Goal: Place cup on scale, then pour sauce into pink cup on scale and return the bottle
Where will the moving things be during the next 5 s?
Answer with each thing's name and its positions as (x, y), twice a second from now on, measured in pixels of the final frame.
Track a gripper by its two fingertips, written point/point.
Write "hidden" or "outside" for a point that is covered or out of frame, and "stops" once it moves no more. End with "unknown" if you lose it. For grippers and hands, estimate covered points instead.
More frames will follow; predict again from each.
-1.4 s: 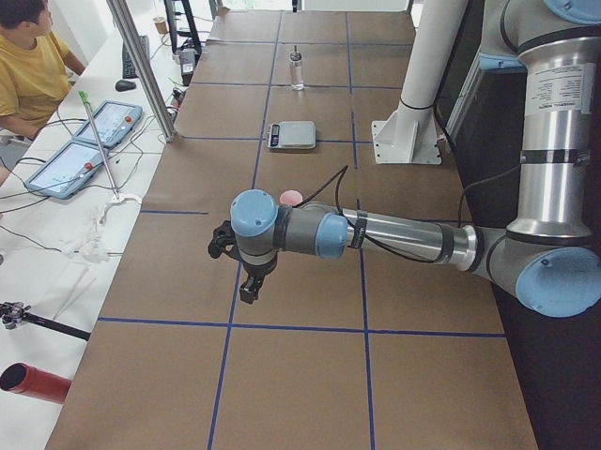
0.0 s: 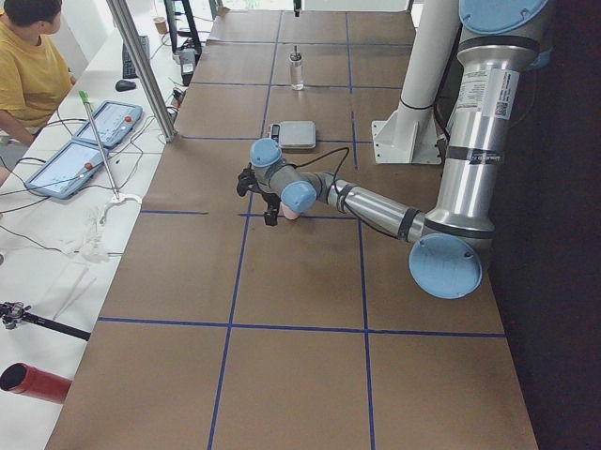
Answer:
pink cup: (291, 204) (291, 204) (291, 204) (292, 205) (289, 189) (283, 160) (288, 130) (291, 122) stops
robot's left gripper: (274, 224)/(282, 201) (282, 221)/(289, 200) (287, 223)/(294, 202) (291, 222)/(295, 209) (291, 209)/(292, 208) (284, 164)/(284, 163) (290, 132)/(290, 131) (294, 125)/(294, 125) (295, 128)/(295, 127) (292, 118)/(292, 112) (272, 124)/(273, 116)
robot's right gripper: (300, 18)/(299, 13) (300, 19)/(299, 15) (300, 20)/(299, 15) (300, 21)/(299, 17) (299, 22)/(298, 17) (298, 21)/(297, 17) (297, 22)/(296, 18) (297, 23)/(296, 19) (297, 24)/(296, 19) (295, 27)/(294, 23) (301, 47)/(300, 42)

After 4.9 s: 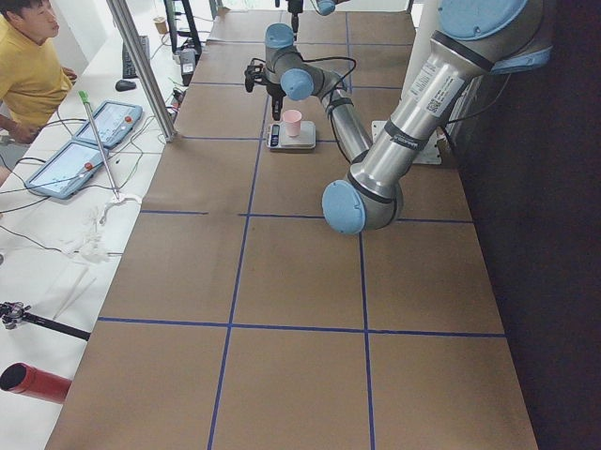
robot's left gripper: (277, 120)/(278, 112) (259, 131)/(261, 121) (251, 136)/(253, 127) (243, 141)/(246, 131) stops
robot's right gripper: (297, 41)/(297, 37) (316, 58)/(315, 53) (315, 68)/(315, 60) (313, 73)/(312, 64) (311, 73)/(311, 63) (306, 73)/(307, 63) (302, 74)/(303, 63) (301, 76)/(302, 66) (301, 79)/(302, 68) stops

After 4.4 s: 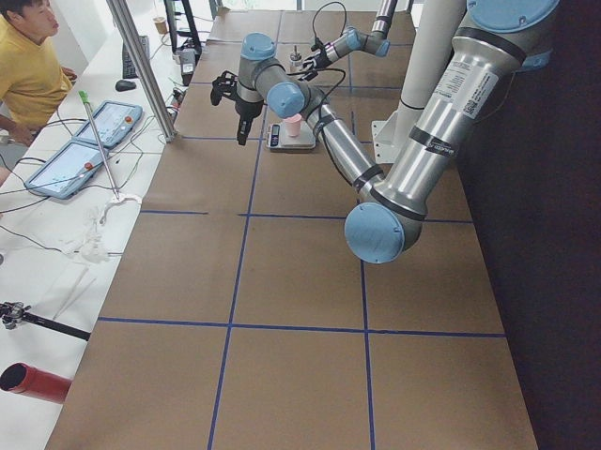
robot's right gripper: (300, 81)/(300, 70) (299, 81)/(299, 70) (296, 81)/(296, 70) (295, 81)/(295, 71) (292, 80)/(292, 72) (288, 76)/(288, 68) (285, 79)/(284, 69) (284, 88)/(283, 76) (286, 93)/(283, 78) stops

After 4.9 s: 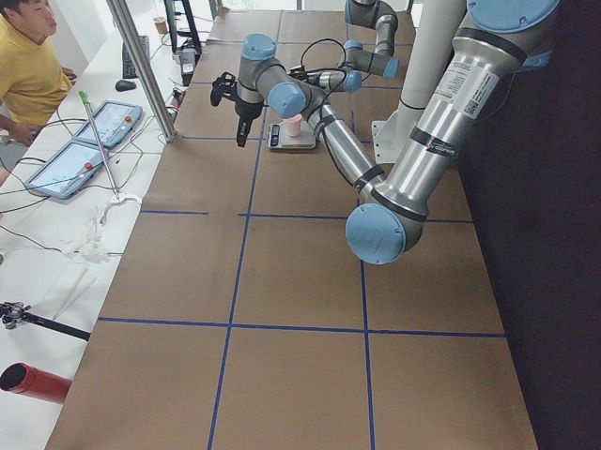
robot's right gripper: (289, 92)/(285, 78) (289, 91)/(284, 78) (287, 89)/(282, 77) (286, 88)/(281, 77) (284, 86)/(279, 76) (282, 83)/(277, 75) (280, 80)/(274, 72) (278, 77)/(273, 69) (278, 75)/(273, 67) (279, 73)/(274, 62) (283, 78)/(280, 64)

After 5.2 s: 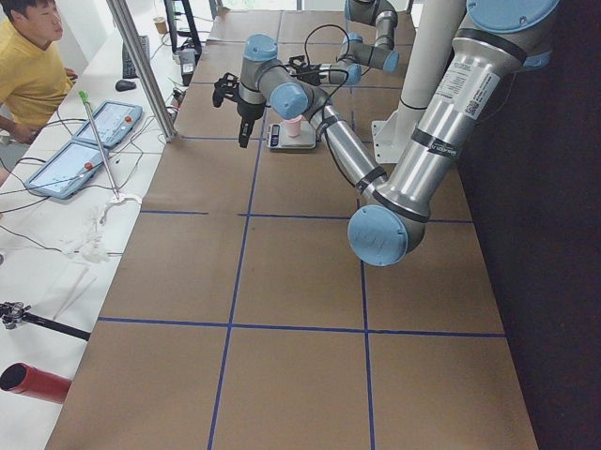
clear glass sauce bottle: (291, 82) (293, 79) (296, 74) stops
robot's right gripper: (284, 82)/(282, 67) (285, 88)/(286, 75) (288, 81)/(291, 72) (292, 78)/(295, 71) (294, 82)/(296, 74) (294, 83)/(297, 75) (295, 83)/(299, 73) (298, 76)/(302, 66) (301, 75)/(304, 65) (308, 78)/(310, 67) (318, 70)/(319, 58)

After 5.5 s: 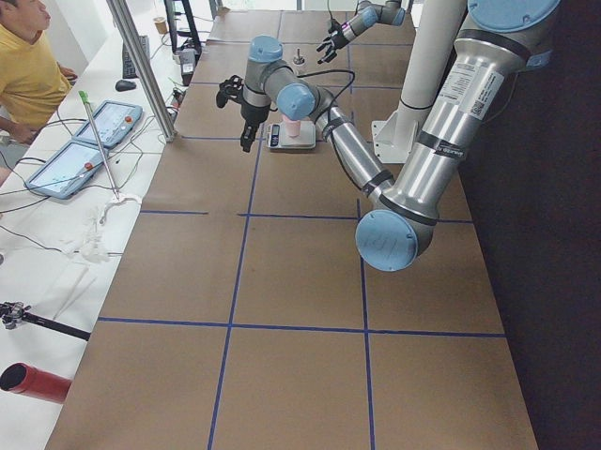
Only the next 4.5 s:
robot's left gripper: (246, 152)/(251, 142) (218, 190)/(227, 181) (193, 247)/(207, 230) (219, 298)/(235, 268) (232, 314)/(247, 284) (241, 322)/(255, 291) (241, 319)/(256, 287) (243, 310)/(258, 279) stops
robot's right gripper: (320, 63)/(319, 51) (309, 51)/(308, 39) (290, 28)/(288, 18) (289, 7)/outside (293, 7)/outside (291, 6)/outside (296, 11)/(297, 4) stops

